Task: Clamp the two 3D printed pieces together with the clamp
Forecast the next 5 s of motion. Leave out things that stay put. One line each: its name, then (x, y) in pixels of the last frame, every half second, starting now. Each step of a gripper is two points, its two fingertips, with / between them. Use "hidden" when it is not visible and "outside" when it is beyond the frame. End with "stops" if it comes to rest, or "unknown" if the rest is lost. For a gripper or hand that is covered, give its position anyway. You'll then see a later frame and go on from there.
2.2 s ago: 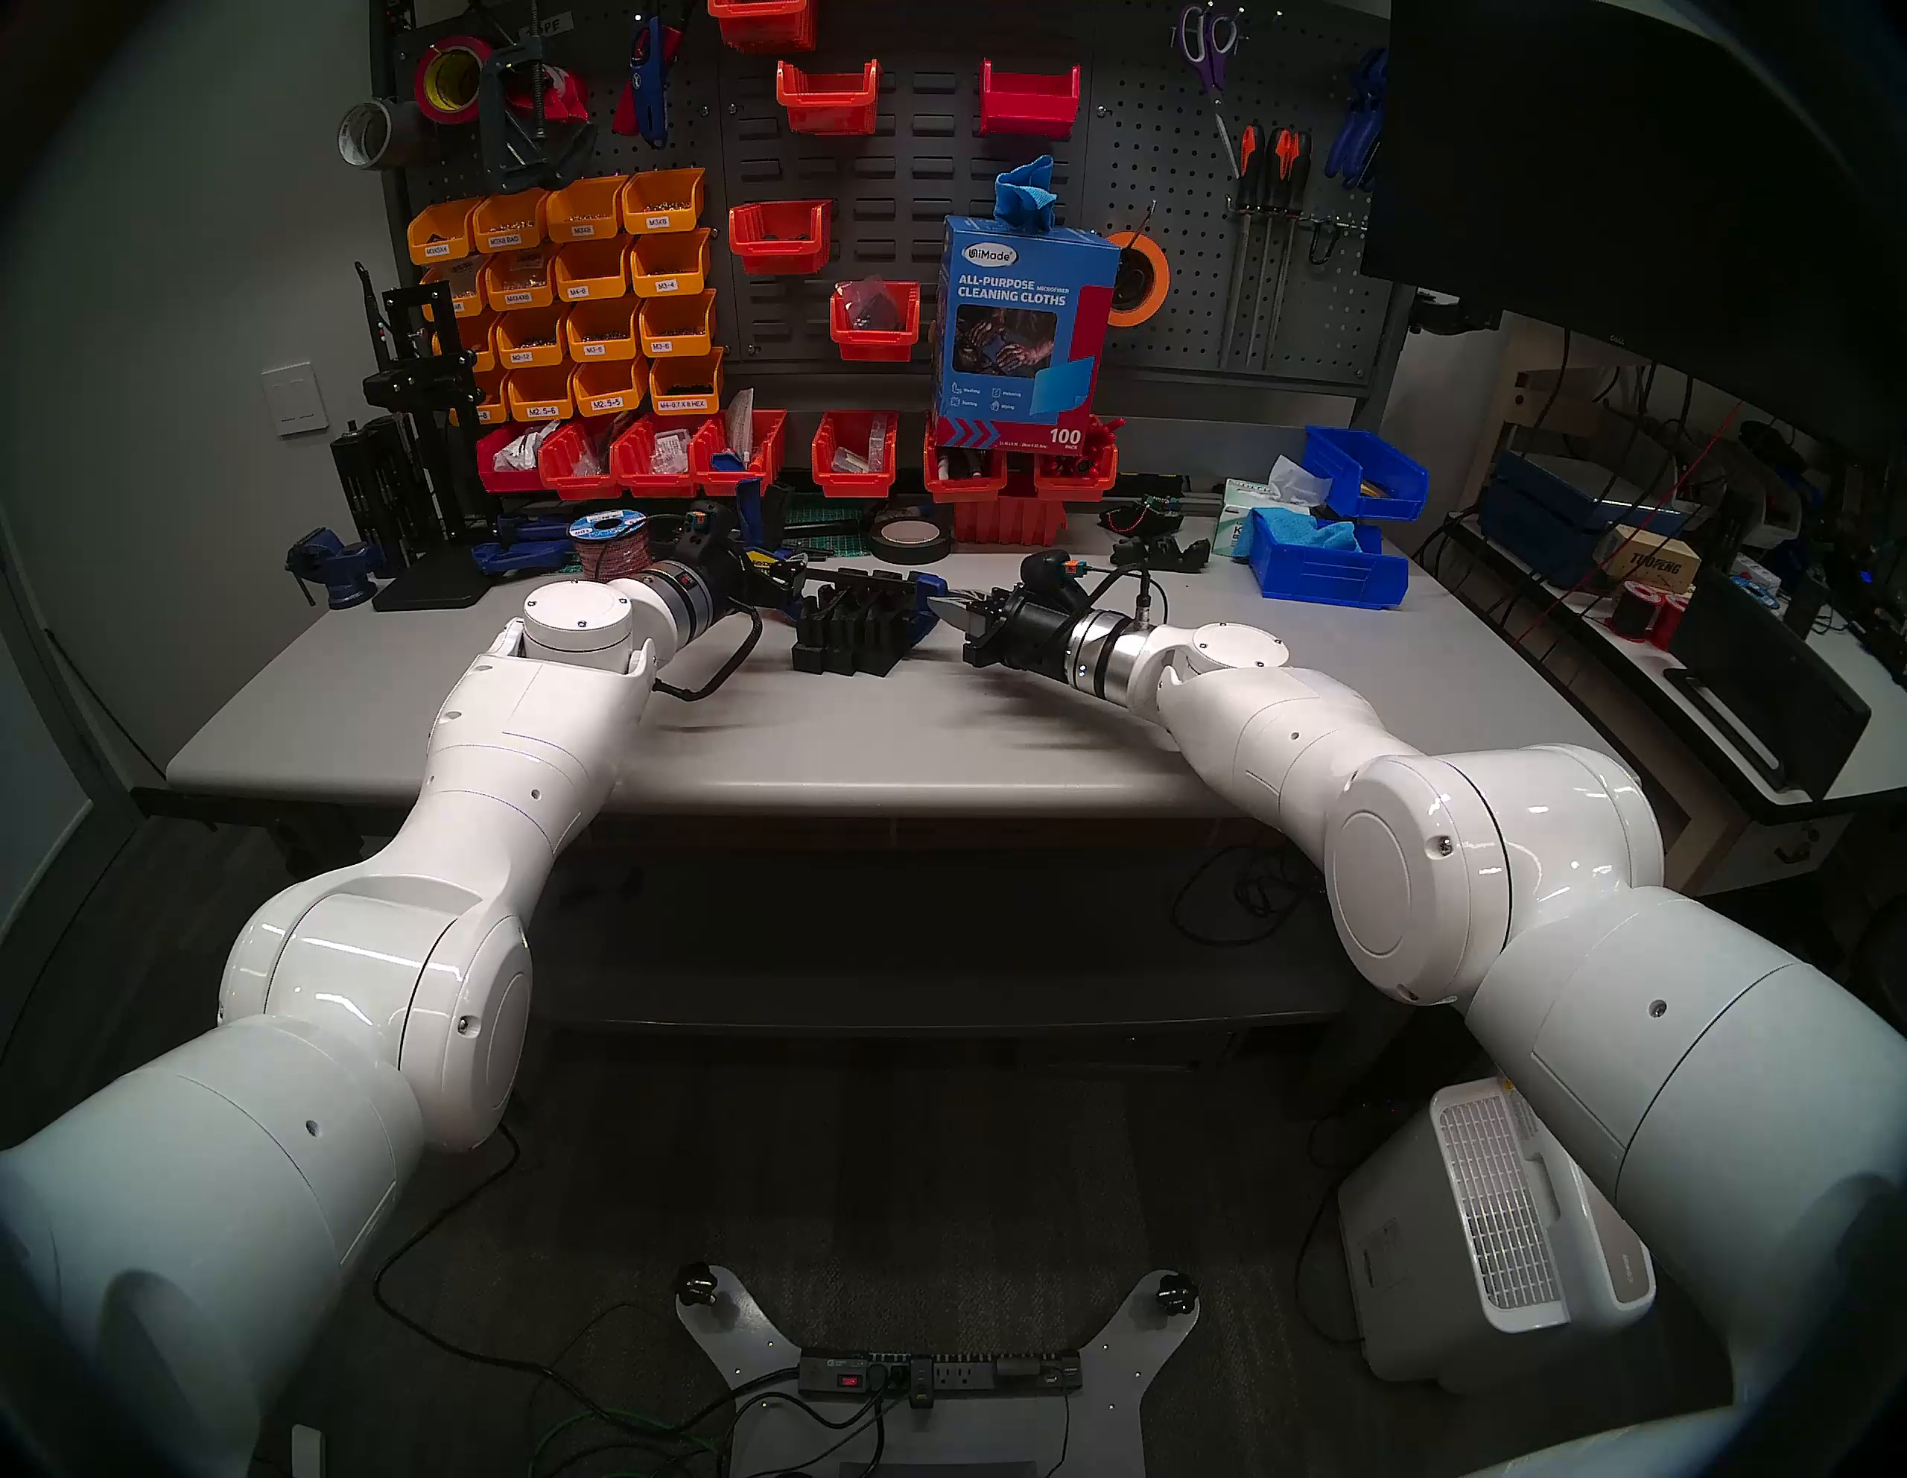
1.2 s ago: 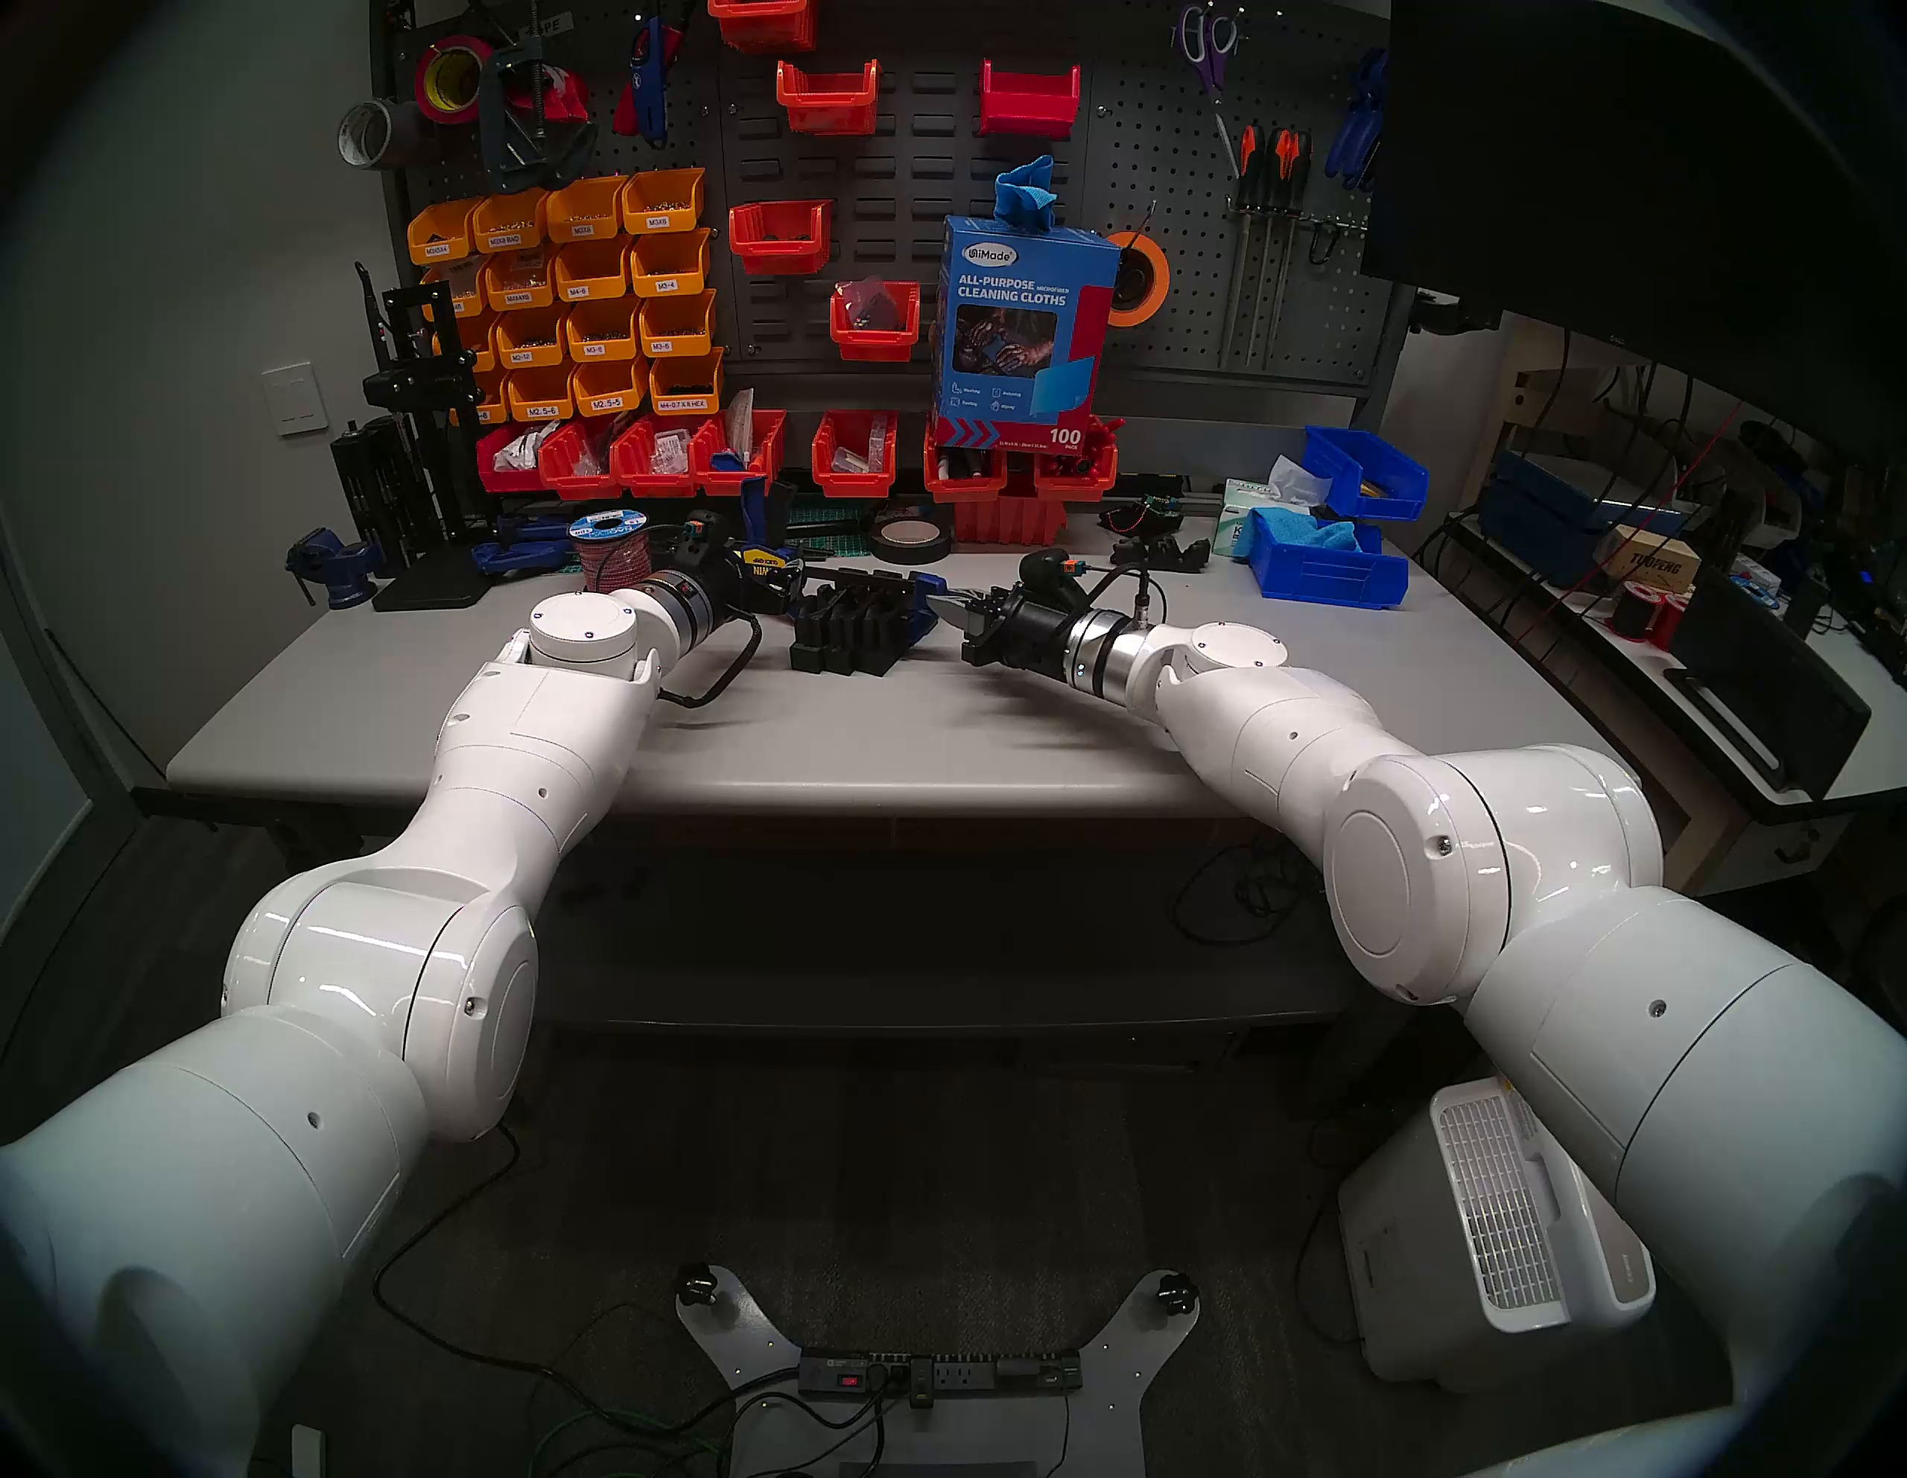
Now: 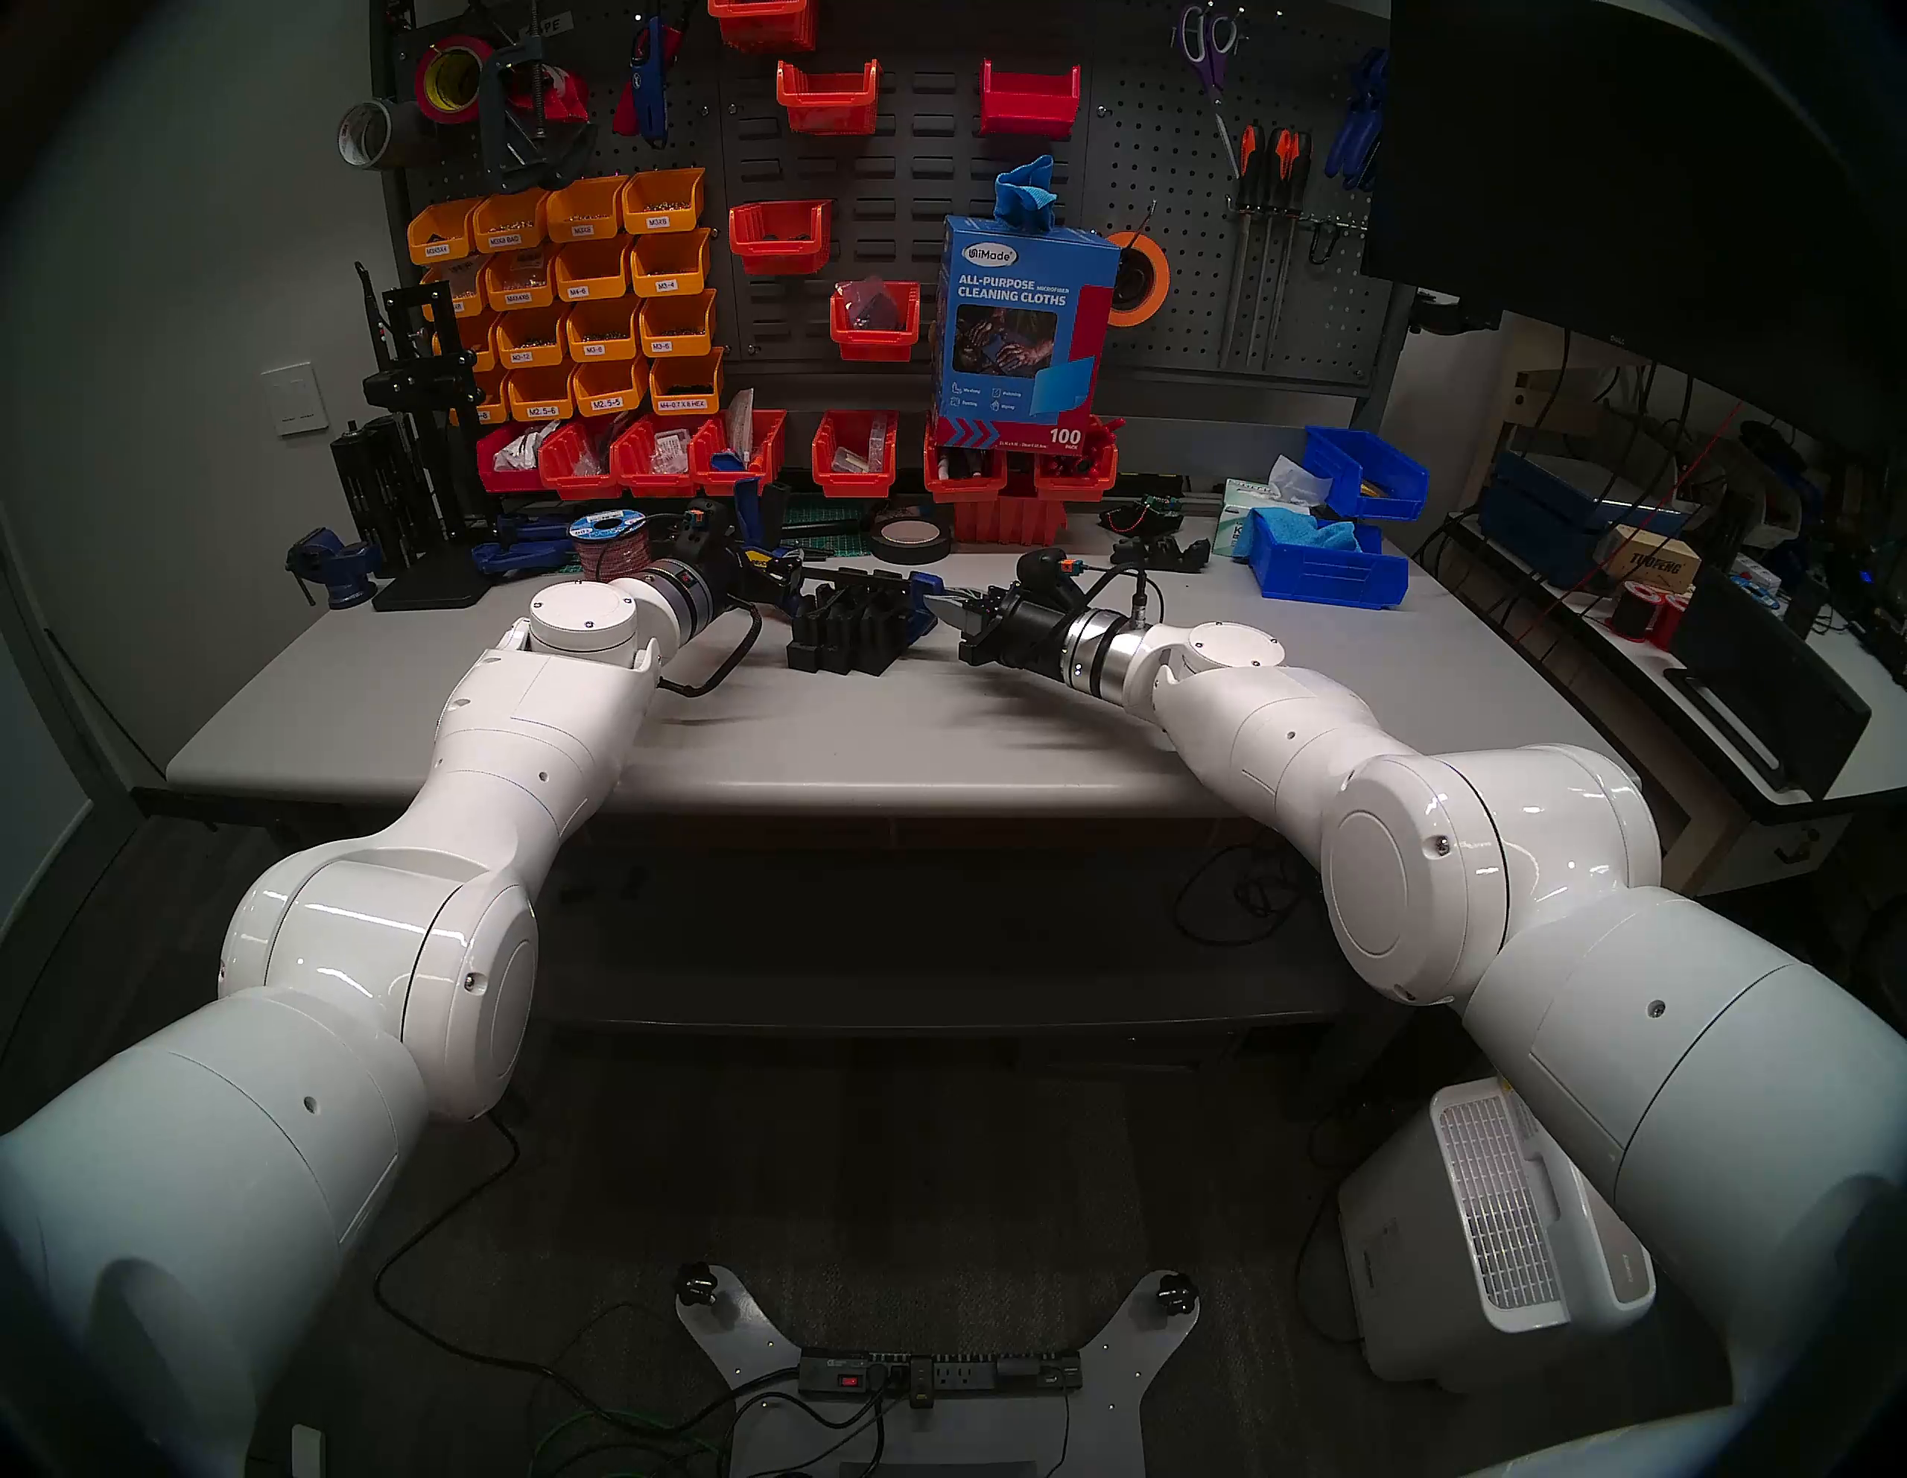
robot's left gripper: (716, 538)/(782, 561) (727, 535)/(793, 558) (733, 539)/(799, 562) (732, 538)/(797, 561) (721, 535)/(786, 559) (721, 534)/(786, 558) (730, 536)/(795, 559) (751, 542)/(780, 552) stops

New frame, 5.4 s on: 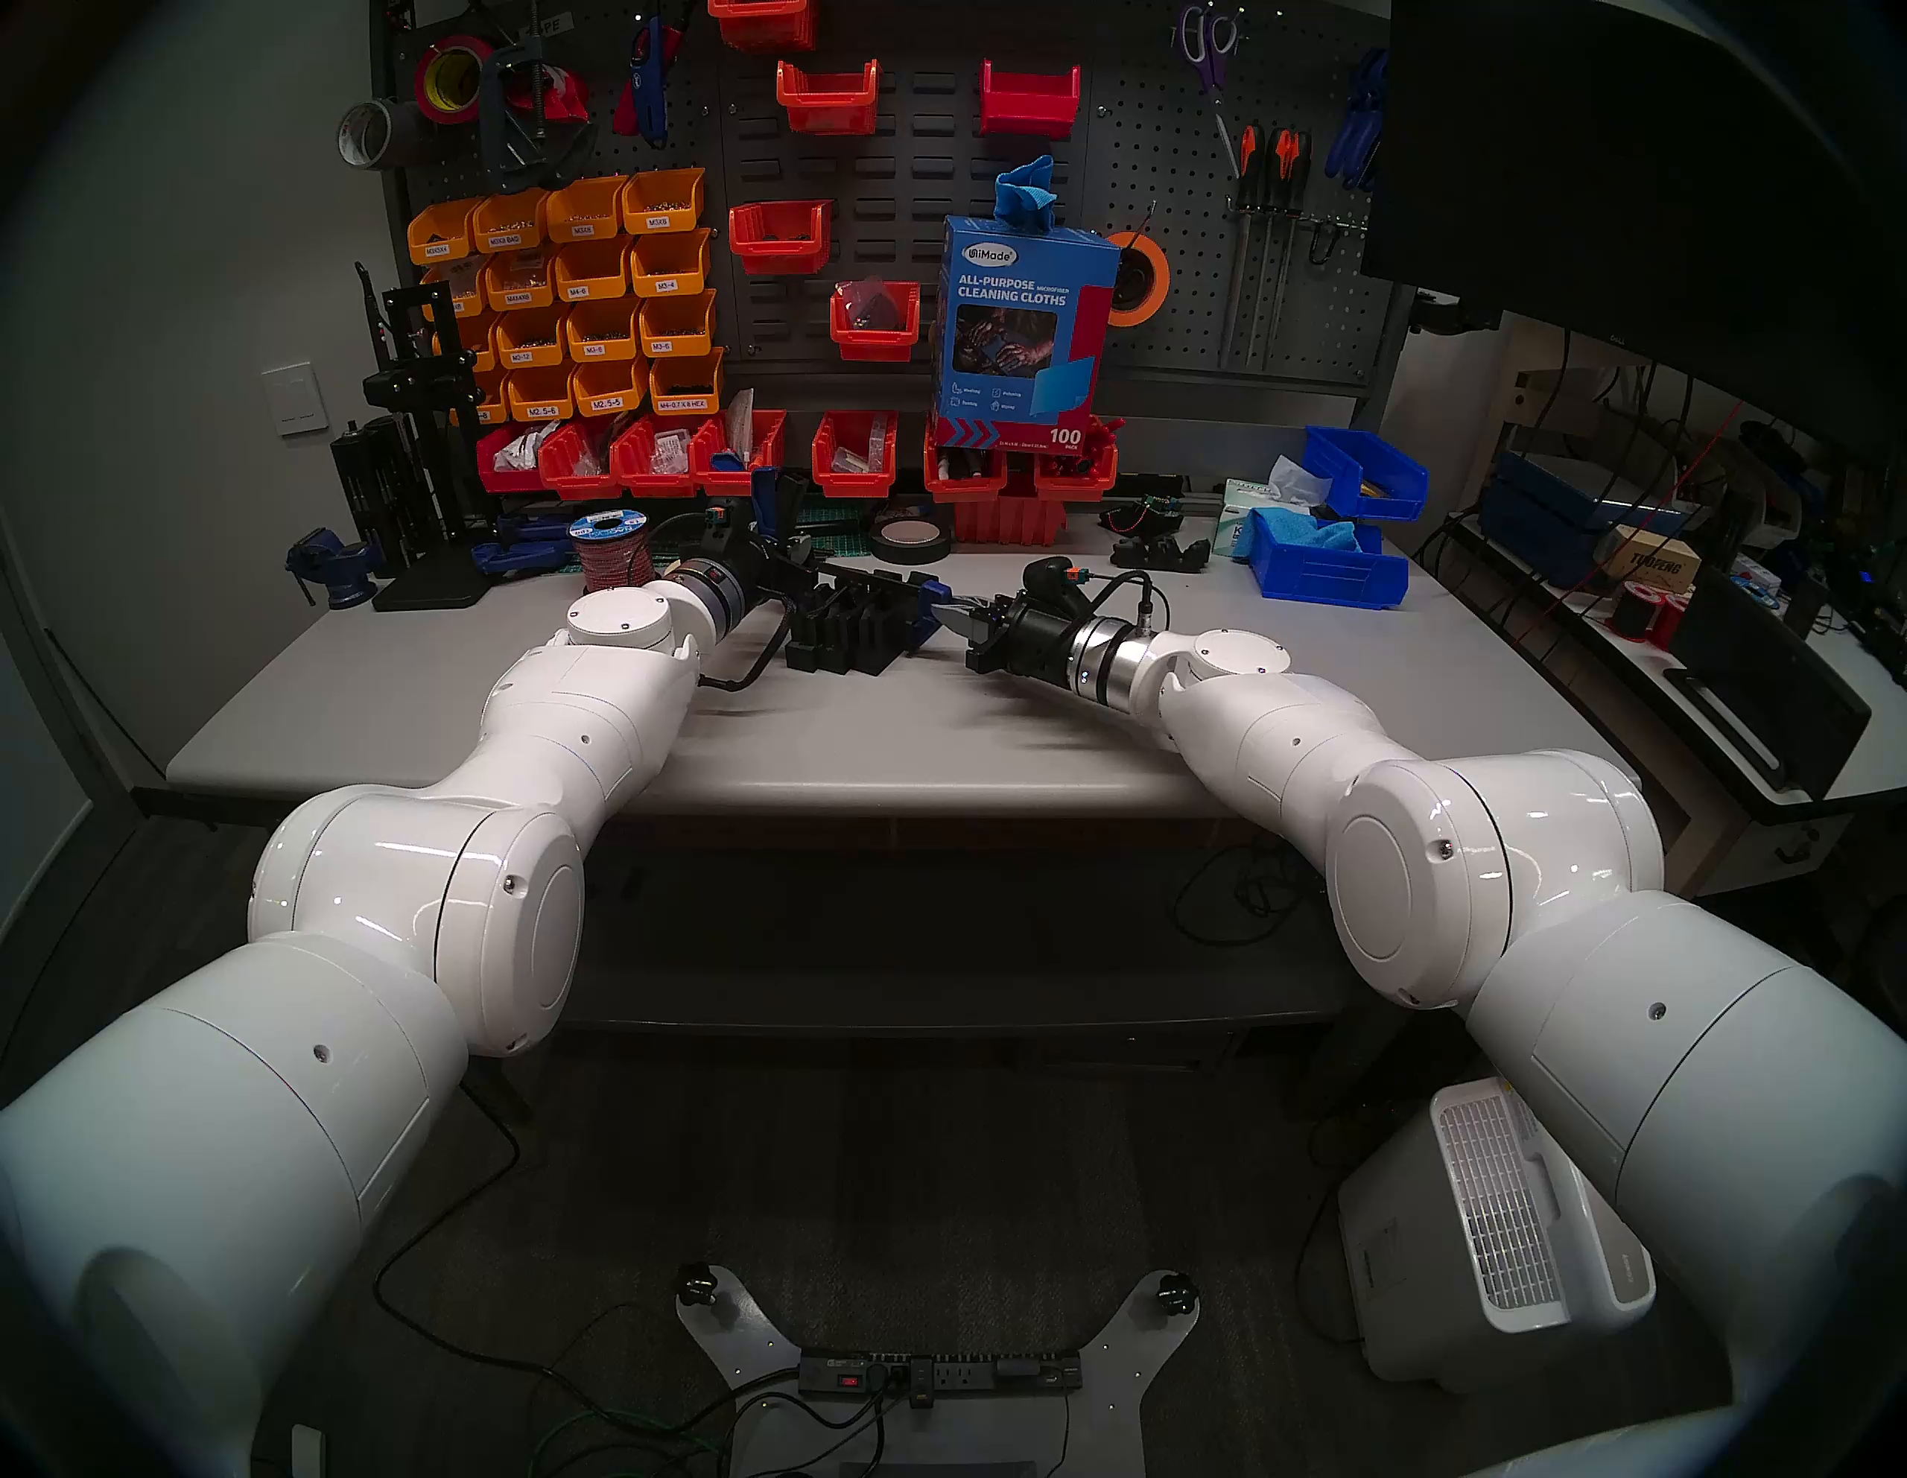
robot's left gripper: (761, 539)/(789, 544) (767, 534)/(794, 538) (768, 536)/(794, 540) (767, 540)/(793, 543) (768, 540)/(795, 541) (780, 524)/(806, 524) (815, 509)/(818, 509) (810, 505)/(813, 505) stops

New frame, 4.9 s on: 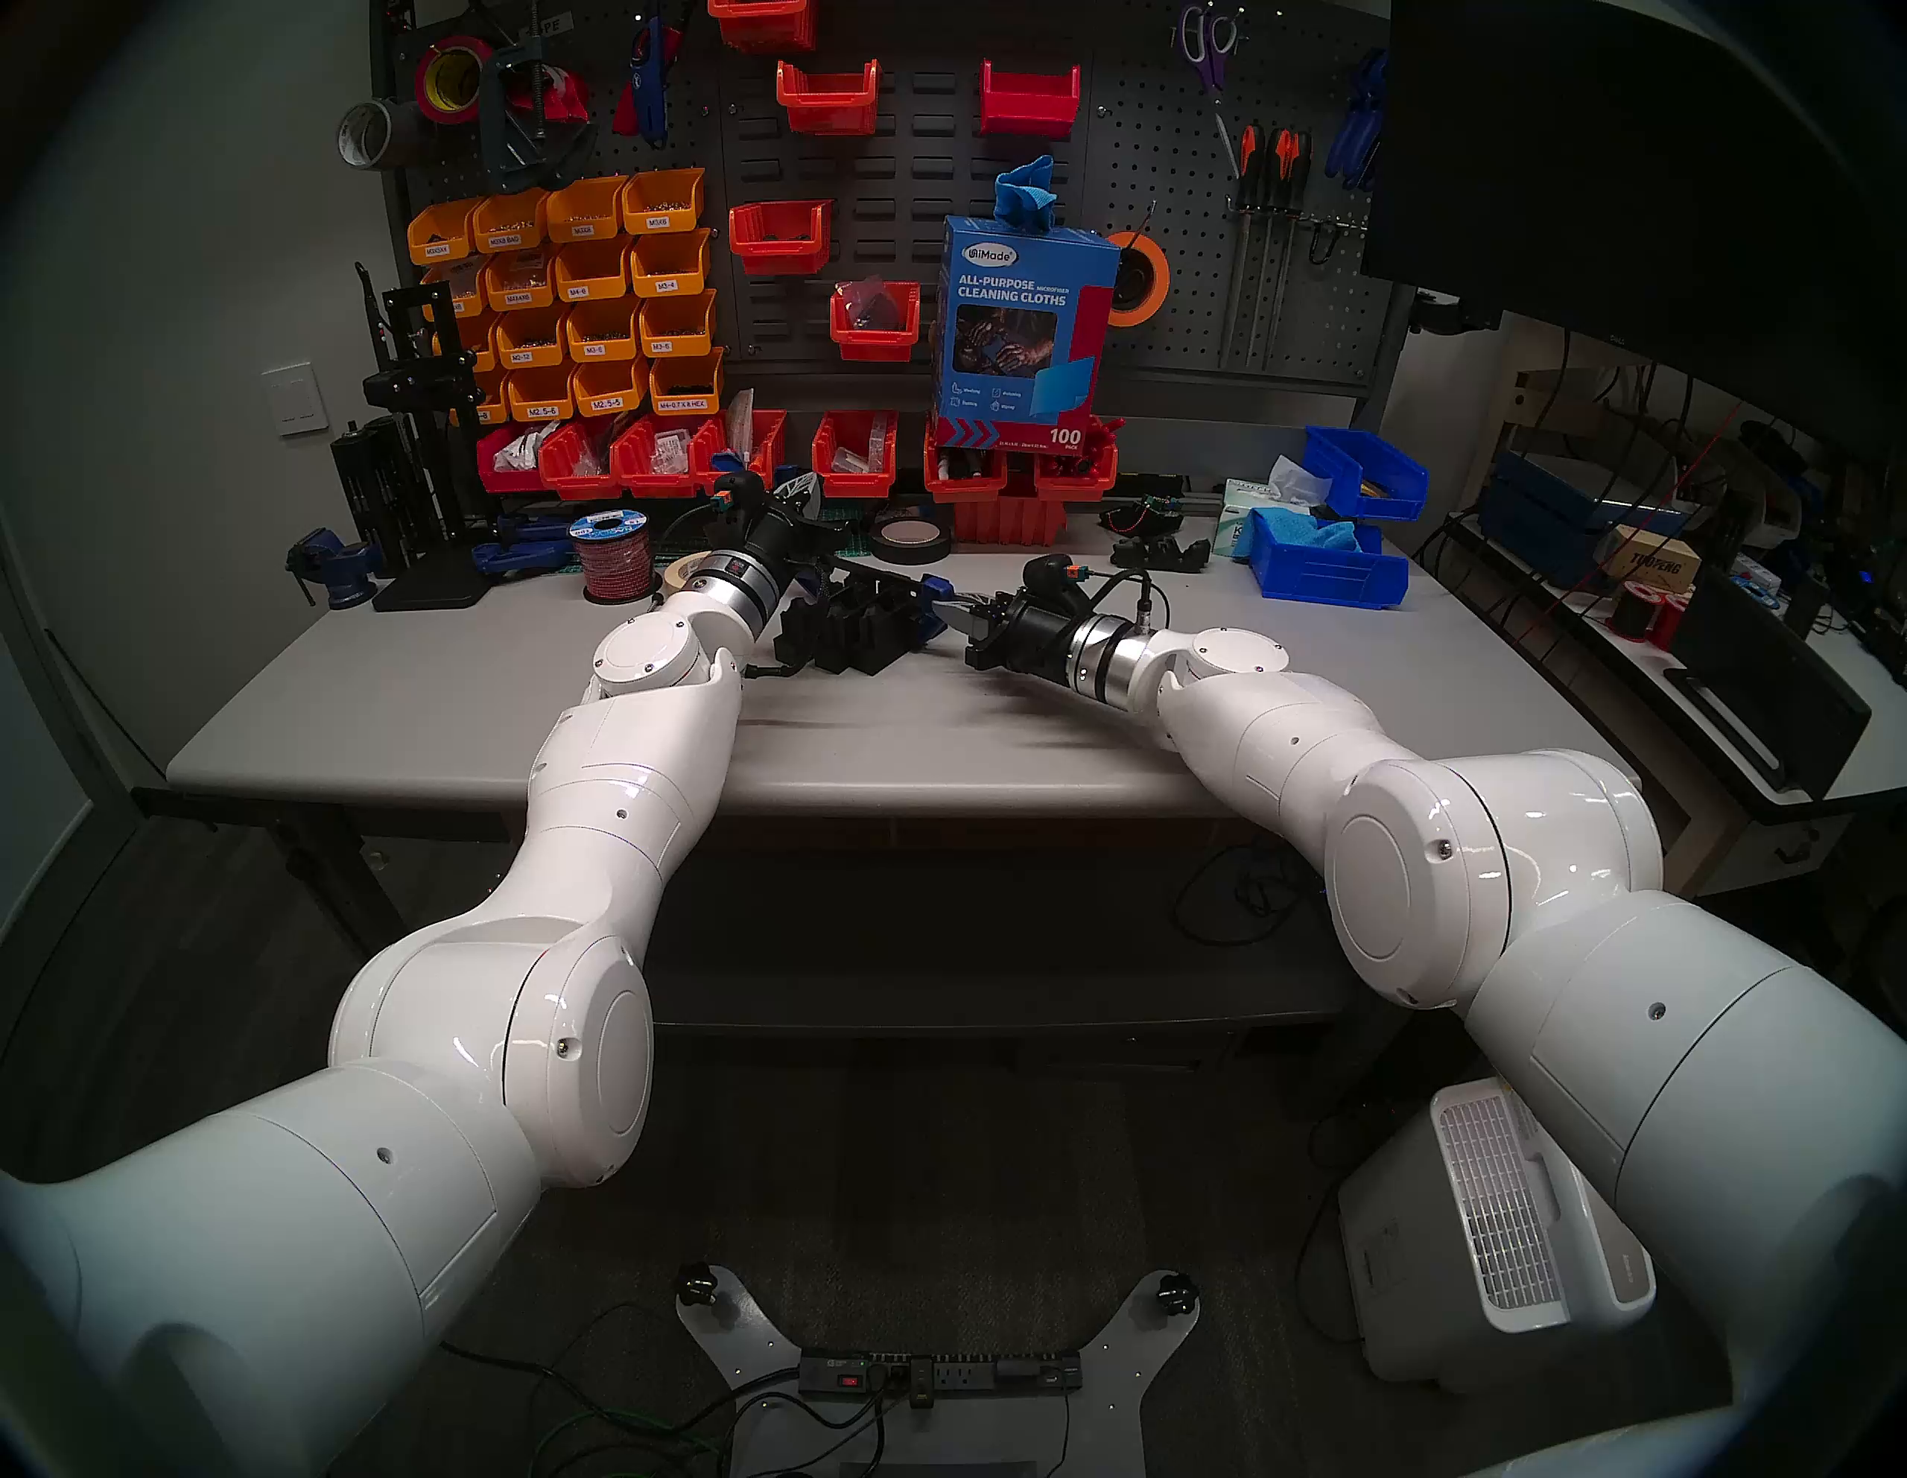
robot's left gripper: (800, 496)/(802, 496) (787, 494)/(804, 494) (757, 457)/(786, 456) (705, 397)/(744, 396) (631, 448)/(701, 443) (615, 480)/(698, 473) (619, 490)/(704, 481) (616, 500)/(703, 489) (611, 507)/(698, 495) (574, 495)/(662, 483) (500, 460)/(592, 445)
robot's right gripper: (970, 612)/(968, 613) (969, 612)/(968, 613) (969, 612)/(968, 613) (969, 612)/(968, 613) (969, 612)/(968, 613) (969, 612)/(967, 613) (968, 613)/(966, 613) (984, 601)/(938, 628) (981, 598)/(934, 626) (1008, 555)/(961, 583) (1064, 521)/(1015, 548)

